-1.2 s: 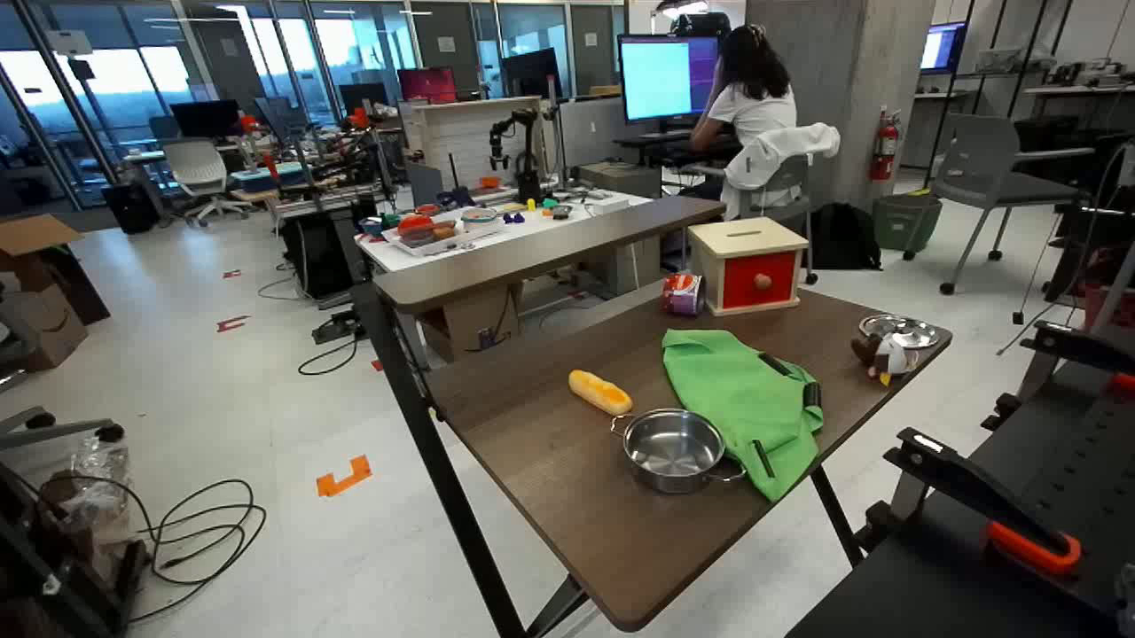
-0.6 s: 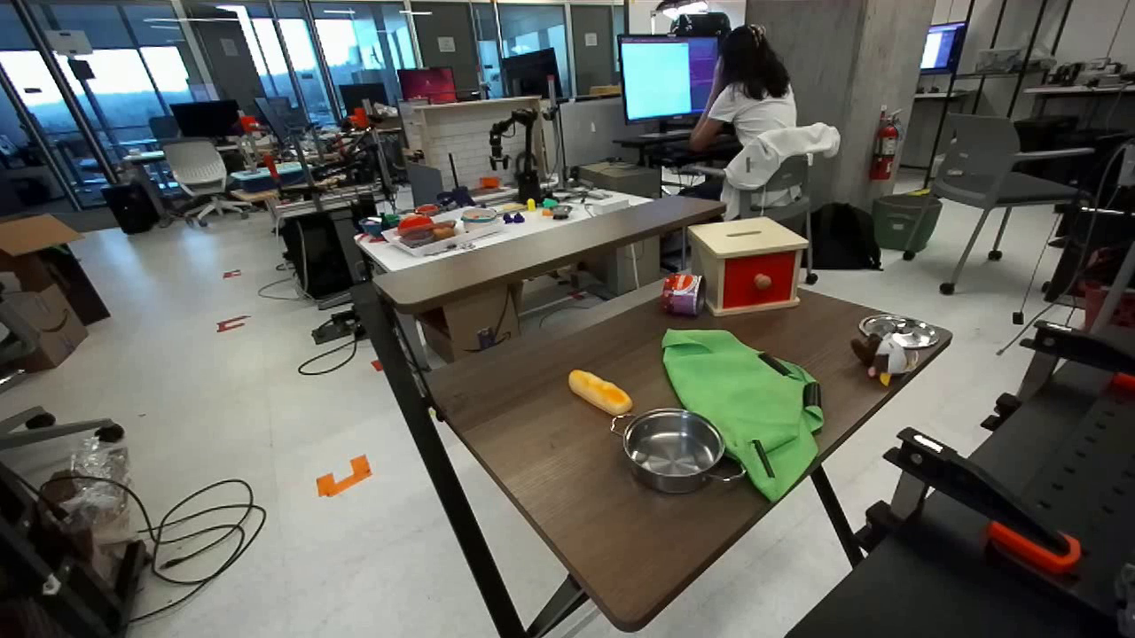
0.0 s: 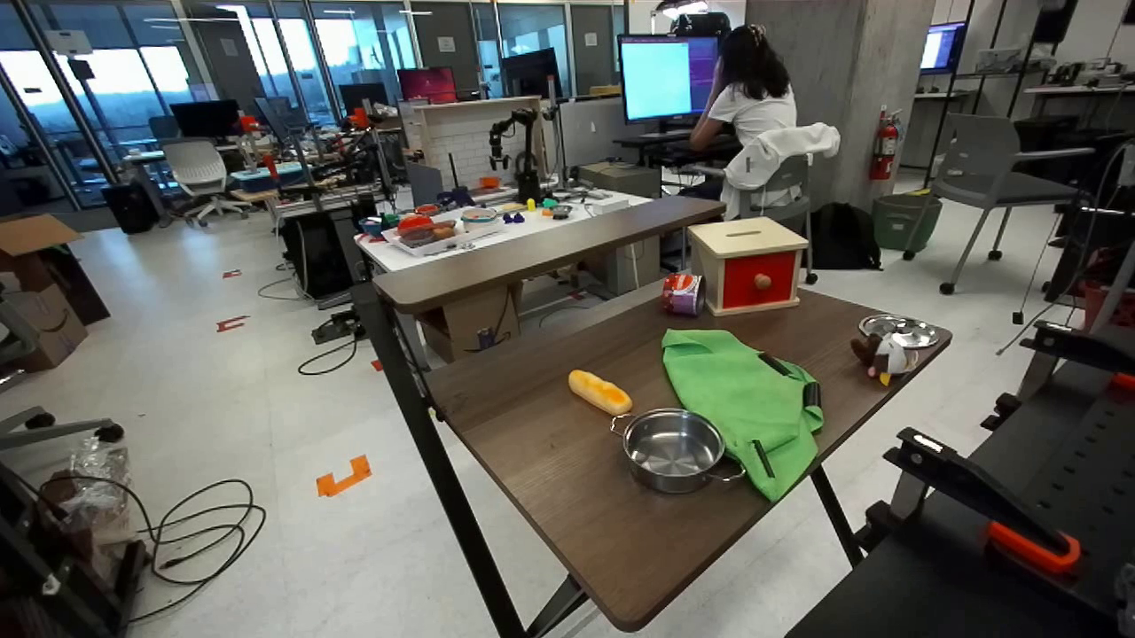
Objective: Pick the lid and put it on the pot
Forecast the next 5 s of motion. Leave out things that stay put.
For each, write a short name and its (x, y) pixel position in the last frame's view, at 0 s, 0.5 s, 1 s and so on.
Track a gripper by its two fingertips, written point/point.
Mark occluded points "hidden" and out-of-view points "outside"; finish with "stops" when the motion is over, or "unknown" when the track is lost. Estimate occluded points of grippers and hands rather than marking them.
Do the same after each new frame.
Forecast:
gripper: (1133, 28)/(1048, 45) (1050, 167)/(971, 179) (1019, 235)/(945, 245) (992, 264)/(922, 275) (976, 284)/(908, 295) (977, 284)/(908, 295) (963, 289)/(898, 300) (954, 309)/(891, 321) (948, 315)/(887, 328) (944, 314)/(883, 327) (931, 319)/(897, 327)

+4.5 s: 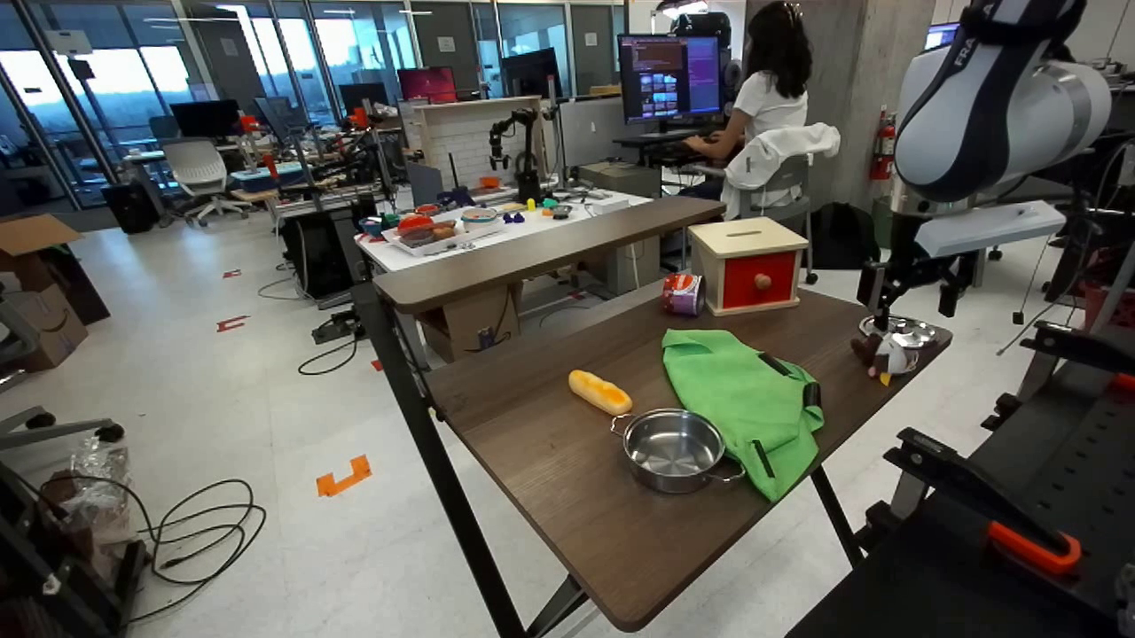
round steel lid: (897, 331) (898, 330) (899, 328) (881, 290) (814, 270) (766, 306) (722, 350) (677, 394) (683, 406) (678, 428) (659, 442)
gripper: (944, 314)/(883, 327) (932, 319)/(896, 327) (909, 323)/(895, 326) (889, 289)/(876, 291) (825, 263)/(813, 264) (746, 315)/(735, 318) (705, 370)/(695, 377) (682, 390)/(674, 401) (692, 393)/(686, 407) (685, 415)/(679, 431) (663, 428)/(656, 443)

